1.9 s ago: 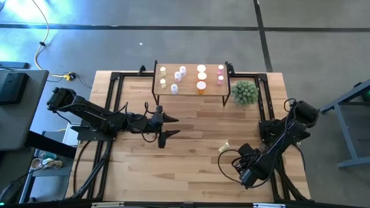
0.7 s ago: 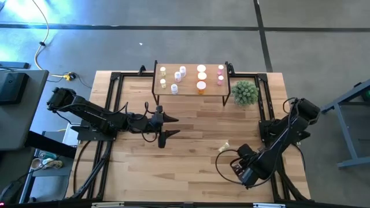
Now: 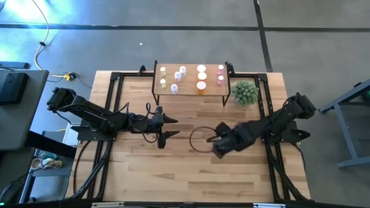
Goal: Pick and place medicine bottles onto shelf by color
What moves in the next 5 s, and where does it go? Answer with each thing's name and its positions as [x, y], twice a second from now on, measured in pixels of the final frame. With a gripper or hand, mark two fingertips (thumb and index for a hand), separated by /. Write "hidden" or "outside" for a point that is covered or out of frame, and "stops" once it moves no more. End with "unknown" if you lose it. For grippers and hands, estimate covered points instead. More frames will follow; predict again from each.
pink bottle with white cap: hidden [206, 111] hidden hidden hidden hidden [201, 85] [200, 84] hidden hidden hidden
robot's left gripper: [178, 122]/[179, 131] [178, 122]/[179, 131] [180, 121]/[181, 131] [179, 105]/[182, 115] stops
robot's right gripper: [222, 142]/[225, 140] [221, 113]/[224, 110] [222, 93]/[226, 90] [223, 83]/[226, 81] [221, 88]/[224, 85] [222, 89]/[225, 87] stops

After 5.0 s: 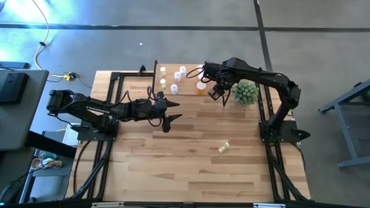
robot's left gripper: [180, 105]/[182, 114] [180, 105]/[182, 114] [180, 105]/[182, 114] [178, 104]/[180, 113] [169, 103]/[170, 113] [158, 96]/[161, 106] [157, 91]/[161, 100] [162, 91]/[166, 99] [157, 80]/[163, 88] [156, 81]/[161, 88] [154, 79]/[160, 87]
robot's right gripper: [220, 91]/[225, 87] [221, 90]/[226, 86] [223, 89]/[228, 84] [221, 97]/[225, 91] [212, 114]/[216, 108] [198, 108]/[201, 101] [198, 89]/[201, 83] [204, 66]/[208, 61] [205, 58]/[210, 52] stops

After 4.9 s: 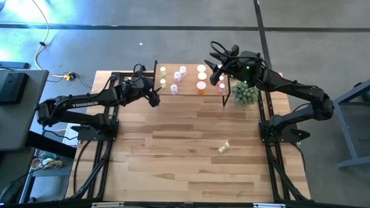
human hand: outside outside outside outside outside outside [208, 206]/[215, 200] [203, 202]/[211, 195] [201, 198]/[209, 192] [199, 195]/[206, 190] [197, 195]/[204, 190]
robot's left gripper: [155, 81]/[161, 88] [154, 78]/[159, 85] [158, 80]/[163, 87] [156, 77]/[162, 84] [157, 80]/[162, 88] [158, 89]/[162, 97] [161, 95]/[165, 103] stops
robot's right gripper: [205, 60]/[210, 54] [205, 60]/[210, 54] [205, 61]/[210, 55] [205, 61]/[210, 56] [203, 64]/[207, 58] [190, 66]/[194, 60] [188, 66]/[191, 61] [188, 72]/[191, 66] [186, 70]/[189, 65] [185, 70]/[187, 65] [182, 69]/[185, 64]

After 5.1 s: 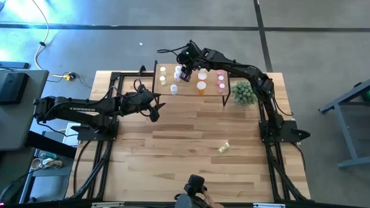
human hand: [197, 195]/[204, 190] [200, 203]/[206, 197] outside outside outside outside outside outside outside outside outside
robot's left gripper: [161, 95]/[165, 103] [161, 95]/[165, 103] [162, 97]/[165, 105] [164, 95]/[167, 105] [169, 92]/[172, 101] [171, 91]/[174, 99] [171, 90]/[175, 98] [168, 90]/[172, 98] [161, 91]/[164, 99] [155, 89]/[159, 98] [155, 89]/[159, 98]
robot's right gripper: [182, 69]/[185, 63] [184, 66]/[186, 61] [173, 79]/[175, 73] [172, 75]/[174, 68] [182, 64]/[185, 56] [183, 63]/[186, 56] [183, 63]/[186, 56] [181, 72]/[184, 65] [178, 96]/[179, 90] [172, 103]/[173, 99] [171, 99]/[171, 97]

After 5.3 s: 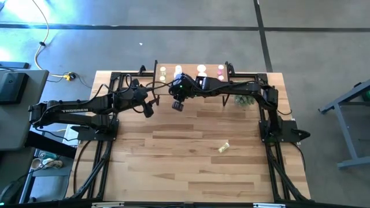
robot's left gripper: [155, 89]/[159, 98] [155, 89]/[159, 98] [156, 91]/[160, 100] [156, 92]/[160, 101] [157, 93]/[160, 102] [157, 93]/[161, 101] [159, 96]/[162, 104] stops
robot's right gripper: [172, 95]/[173, 93] [174, 92]/[175, 90] [180, 93]/[181, 91] [193, 98]/[193, 96] [207, 109]/[207, 108] [220, 122]/[220, 120] [223, 136]/[222, 130] [224, 146]/[222, 140] [224, 153]/[221, 146] stops

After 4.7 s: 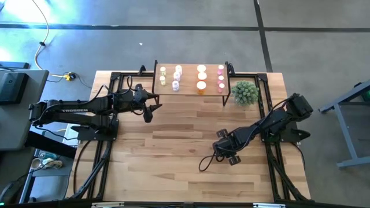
yellow bottle with pale cap: hidden hidden hidden [190, 129] [191, 120] [192, 120] [192, 120] [192, 120] [192, 119] stops
robot's left gripper: [159, 96]/[162, 104] [159, 96]/[162, 104] [159, 97]/[162, 105] [166, 105]/[167, 113] [177, 113]/[178, 122] [188, 115]/[189, 124] [190, 116]/[191, 124] [190, 119]/[191, 123] [190, 119]/[191, 123] [190, 120]/[190, 123] [190, 116]/[190, 120]
robot's right gripper: [223, 152]/[222, 148] [219, 151]/[218, 148] [206, 149]/[205, 146] [187, 132]/[187, 128] [191, 124]/[191, 120] [191, 124]/[191, 120] [191, 124]/[192, 120] [191, 124]/[191, 120] [192, 125]/[192, 121] [192, 126]/[192, 119] [193, 120]/[193, 112]

